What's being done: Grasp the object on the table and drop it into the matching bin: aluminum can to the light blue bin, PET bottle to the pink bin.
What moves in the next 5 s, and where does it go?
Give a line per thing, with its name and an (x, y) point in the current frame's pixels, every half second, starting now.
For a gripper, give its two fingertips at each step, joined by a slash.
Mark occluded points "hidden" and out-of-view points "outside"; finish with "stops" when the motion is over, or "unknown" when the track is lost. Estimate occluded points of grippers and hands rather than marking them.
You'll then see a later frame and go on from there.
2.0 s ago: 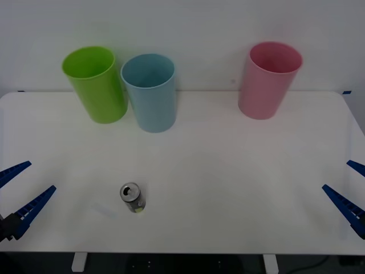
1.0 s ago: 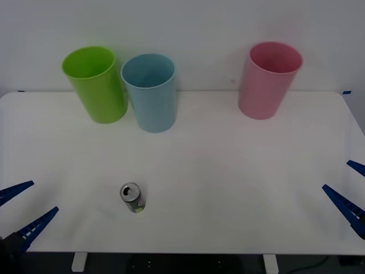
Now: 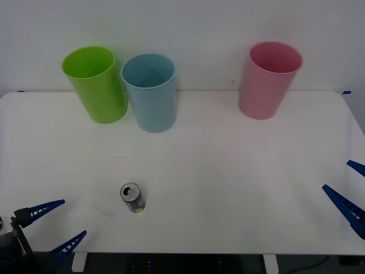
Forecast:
black aluminum can: (133, 197) (133, 197) (133, 197) (133, 197) (133, 197) (133, 197) (133, 197) (133, 197) (132, 194) (126, 184) (112, 163)
robot's left gripper: (82, 230)/(62, 202) (98, 226)/(79, 198) (119, 220)/(99, 194) (129, 217)/(109, 190) (140, 211)/(121, 184) (150, 206)/(130, 180) (150, 205)/(132, 181) (142, 195)/(139, 190) (144, 192)/(142, 191) (135, 177)/(134, 176) (120, 157)/(119, 156)

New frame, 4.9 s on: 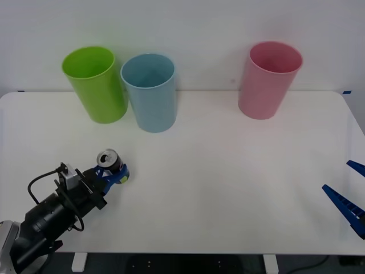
black aluminum can: (113, 167) (100, 140) (98, 110) (96, 80) (95, 50) (110, 43) (125, 37) (138, 34) (143, 37) (154, 93) hidden
robot's left gripper: (122, 160)/(121, 159) (108, 132)/(106, 131) (97, 102)/(95, 101) (96, 72)/(95, 71) (105, 43)/(103, 43) (121, 38)/(119, 37) (133, 33)/(132, 32) (146, 31)/(144, 30) (150, 32)/(147, 32) (163, 33)/(139, 28) (159, 36)/(134, 31)

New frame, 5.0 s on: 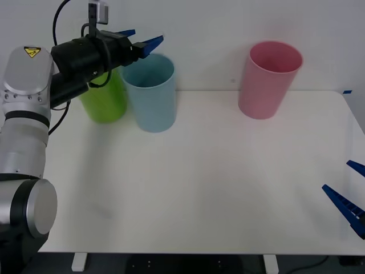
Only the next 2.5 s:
robot's left gripper: (159, 36)/(134, 31) (140, 44)/(115, 38) (110, 69)/(87, 59) (86, 106)/(62, 89) (64, 136)/(42, 114) (43, 157)/(20, 134)

